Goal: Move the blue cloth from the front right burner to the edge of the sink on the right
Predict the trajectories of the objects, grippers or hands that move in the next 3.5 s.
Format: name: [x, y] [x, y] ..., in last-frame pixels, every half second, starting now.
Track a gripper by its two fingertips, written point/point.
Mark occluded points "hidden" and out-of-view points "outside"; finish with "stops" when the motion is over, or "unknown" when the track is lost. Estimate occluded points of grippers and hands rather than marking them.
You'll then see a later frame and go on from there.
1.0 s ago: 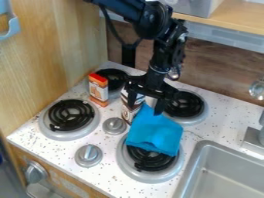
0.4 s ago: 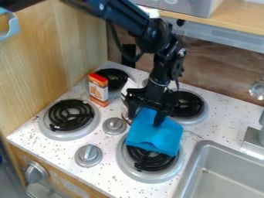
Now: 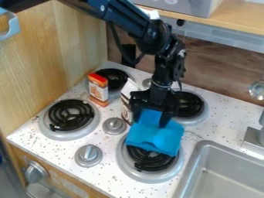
blue cloth: [155, 133] [159, 134] [163, 133] [184, 134] [206, 135] [214, 140] [207, 146] [198, 146]
black robot gripper: [136, 122]/[161, 127] [142, 124]/[167, 129] [147, 125]/[172, 130] [168, 125]/[193, 129] [190, 125]/[214, 128] [197, 131]/[222, 134] [190, 135]/[216, 141] [157, 132]/[183, 141]

